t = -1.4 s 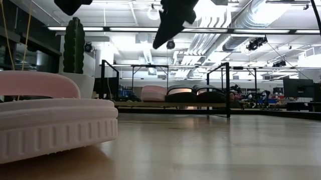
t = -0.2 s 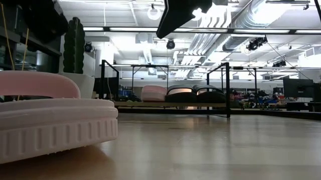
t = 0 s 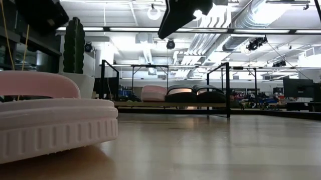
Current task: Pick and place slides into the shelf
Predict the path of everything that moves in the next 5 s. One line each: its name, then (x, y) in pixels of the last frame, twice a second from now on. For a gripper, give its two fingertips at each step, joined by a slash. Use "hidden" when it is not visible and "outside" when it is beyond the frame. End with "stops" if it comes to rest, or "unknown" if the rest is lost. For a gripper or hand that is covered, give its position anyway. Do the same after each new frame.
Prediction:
pink slide sandal: (51, 116) (51, 116) (51, 116) (51, 116) (51, 116) (51, 116) (51, 116) (51, 116) (51, 115) (39, 113) (20, 106)
robot's left gripper: (57, 12)/outside outside outside outside outside (25, 33)/(2, 25) (33, 34)/(16, 30) (31, 50)/(15, 51) (53, 71)/(47, 77) (38, 85)/(33, 93) (20, 86)/(15, 94)
robot's right gripper: (161, 38)/(160, 35) (166, 43)/(165, 40) (175, 46)/(174, 43) (179, 35)/(178, 33) (185, 27)/(183, 26) (188, 21)/(186, 22) (187, 20)/(185, 21) stops

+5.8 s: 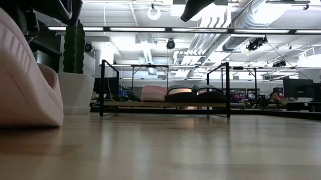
pink slide sandal: (15, 81) (15, 78) (16, 70) (46, 55) (76, 40) (98, 27) (108, 18) (115, 19) (118, 26) (122, 32) (123, 35)
robot's left gripper: (11, 88)/(11, 89) (13, 87)/(12, 88) (22, 71)/(21, 71) (63, 44)/(62, 44) (98, 46)/(98, 46) (113, 35)/(113, 35) (116, 13)/(116, 13) (121, 23)/(121, 23) (122, 28)/(122, 28) (123, 31)/(123, 31) (125, 33)/(125, 33)
robot's right gripper: (185, 19)/(183, 20) (184, 19)/(183, 20) (184, 19)/(183, 19) (185, 19)/(183, 20) (191, 30)/(188, 28) (202, 40)/(200, 36) (201, 39)/(200, 35) (200, 38)/(199, 34) (203, 47)/(201, 43) (219, 46)/(217, 44) (219, 37)/(217, 37)

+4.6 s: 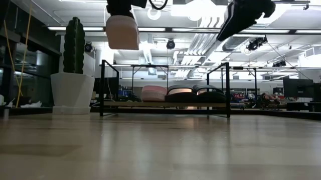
pink slide sandal: (123, 33) (123, 40) (123, 63) (124, 73) (128, 75) (126, 84) (125, 89) (125, 93) stops
robot's left gripper: (124, 31)/(124, 31) (127, 36)/(127, 36) (125, 60)/(125, 60) (128, 67)/(128, 67) (130, 68)/(130, 68) (127, 76)/(127, 76) (127, 81)/(127, 81) (128, 89)/(128, 89) (127, 88)/(127, 90) (127, 85)/(128, 91) (129, 80)/(129, 86)
robot's right gripper: (219, 41)/(217, 40) (218, 37)/(217, 37) (217, 36)/(216, 36) (216, 35)/(215, 35) (216, 35)/(215, 35) (216, 34)/(214, 35) (214, 32)/(212, 33) stops

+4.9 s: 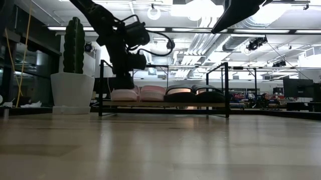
robot's left gripper: (129, 81)/(129, 88) (131, 73)/(131, 79) (134, 73)/(135, 77) (143, 41)/(144, 41) outside outside outside outside outside outside outside
robot's right gripper: (214, 32)/(212, 32) (214, 32)/(212, 32) (213, 31)/(212, 32) (207, 24)/(206, 26) (206, 22)/(205, 24) (203, 19)/(202, 21) outside outside outside outside outside

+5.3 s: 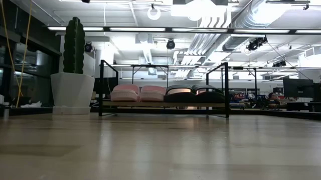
robot's left gripper: outside outside outside outside (95, 4)/(95, 4) (87, 0)/(87, 0) (88, 0)/(88, 0) (86, 4)/(86, 4) (83, 13)/(83, 13) (82, 18)/(82, 18) (83, 24)/(83, 24)
robot's right gripper: outside outside outside outside outside outside outside outside outside outside (269, 3)/(269, 3)

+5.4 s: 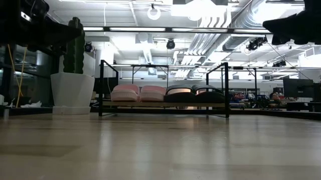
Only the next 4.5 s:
robot's left gripper: (83, 30)/(83, 30) (80, 41)/(80, 41) stops
robot's right gripper: (264, 23)/(264, 23) (269, 30)/(269, 30) (269, 30)/(269, 30) (269, 30)/(269, 30) (269, 30)/(269, 30) (269, 30)/(269, 30) (257, 38)/(257, 38) (252, 41)/(252, 41) stops

